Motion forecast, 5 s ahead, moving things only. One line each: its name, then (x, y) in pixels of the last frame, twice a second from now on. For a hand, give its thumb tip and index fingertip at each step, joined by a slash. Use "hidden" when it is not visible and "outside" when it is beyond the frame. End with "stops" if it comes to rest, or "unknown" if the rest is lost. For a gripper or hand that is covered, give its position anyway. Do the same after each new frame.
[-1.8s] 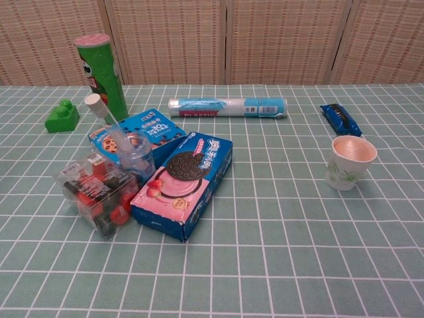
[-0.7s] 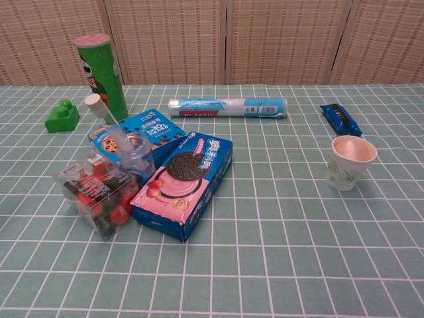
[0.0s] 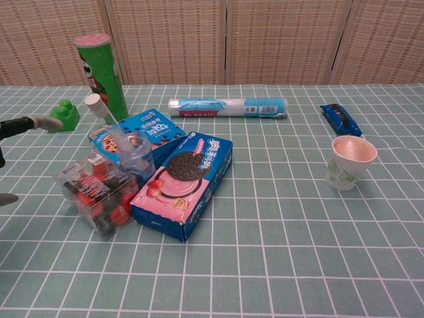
clear test tube with white stopper: (119, 138) (120, 139) (128, 139) (138, 138) (139, 137) (138, 137) (138, 137) (138, 137) (138, 137) (133, 138) (131, 137)
five-fingered robot hand: (17, 198)/(61, 125) (43, 194)/(89, 124) (69, 189)/(117, 123) (88, 177)/(138, 113) (106, 166)/(138, 109) (126, 150)/(148, 106) (138, 142)/(150, 112) (148, 138)/(150, 119) (152, 138)/(151, 121) (150, 130)/(143, 121) (148, 122)/(137, 116)

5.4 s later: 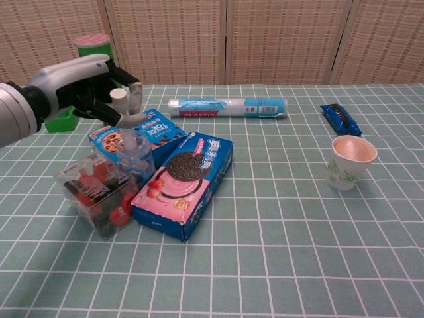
clear test tube with white stopper: (129, 136) (129, 134) (121, 118) (108, 85) (70, 61) (38, 55) (43, 52) (22, 56) (41, 64) (32, 72) (43, 82)
five-fingered robot hand: (146, 117)/(134, 111) (146, 115)/(133, 111) (140, 96)/(126, 91) (127, 54)/(109, 48) (89, 13)/(68, 4) (60, 21)/(41, 15) (50, 5)/(29, 4) (44, 24)/(25, 17) (52, 20)/(32, 11) (50, 38)/(31, 32) (55, 44)/(37, 37)

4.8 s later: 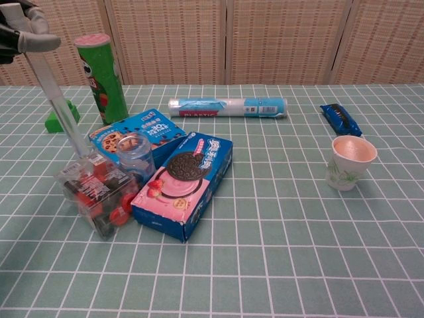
clear test tube with white stopper: (50, 84) (32, 79) (26, 69) (40, 64) (82, 60) (110, 65) (113, 81) (113, 100) (119, 118) (123, 129) (123, 134)
five-fingered robot hand: (59, 41)/(40, 33) (50, 48)/(32, 42) (44, 37)/(25, 32) (52, 20)/(31, 13) (94, 10)/(72, 2) (125, 17)/(106, 9) (128, 39)/(111, 32) (129, 63)/(114, 58) (135, 86)/(121, 82) (138, 103)/(124, 99) (138, 112)/(126, 109)

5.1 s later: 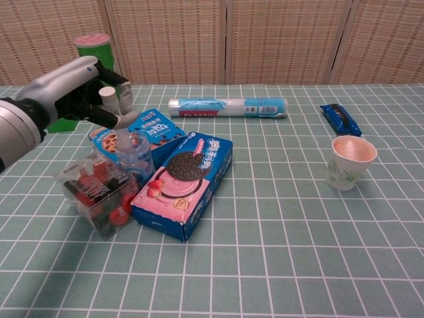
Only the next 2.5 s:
five-fingered robot hand: (138, 113)/(126, 111) (133, 132)/(138, 96) (116, 131)/(122, 91) (42, 132)/(50, 84) outside outside

